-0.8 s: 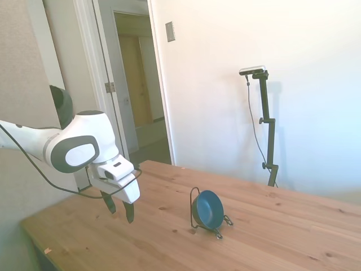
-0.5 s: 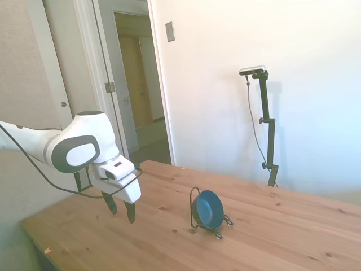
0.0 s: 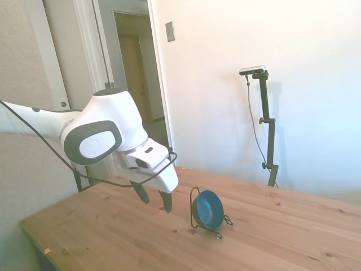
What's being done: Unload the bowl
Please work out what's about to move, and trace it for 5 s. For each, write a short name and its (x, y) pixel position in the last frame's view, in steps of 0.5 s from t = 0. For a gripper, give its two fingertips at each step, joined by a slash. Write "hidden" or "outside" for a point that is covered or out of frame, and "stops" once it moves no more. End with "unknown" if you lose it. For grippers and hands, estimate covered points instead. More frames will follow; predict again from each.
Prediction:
blue bowl: (208, 210) (208, 210) (208, 210) (208, 210) (208, 210) (208, 209) (208, 207) (204, 207) (186, 213) (167, 220) (153, 233)
gripper: (167, 210)/(147, 202) (201, 210)/(175, 203) (210, 203)/(184, 198) (213, 210)/(187, 206) (213, 210)/(188, 207) (205, 208)/(190, 207) (198, 207)/(194, 207) (194, 201)/(194, 201) (189, 195)/(189, 195) (164, 194)/(164, 194) (137, 229)/(137, 229)

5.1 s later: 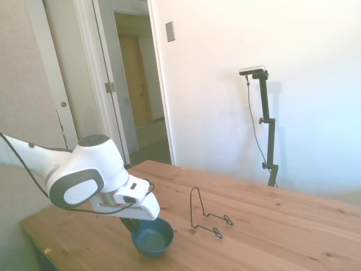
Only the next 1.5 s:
blue bowl: (152, 237) (154, 246) (156, 248) (156, 248)
gripper: (137, 232)/(137, 232) (142, 242)/(142, 242) (144, 244)/(142, 243) (143, 235)/(137, 232)

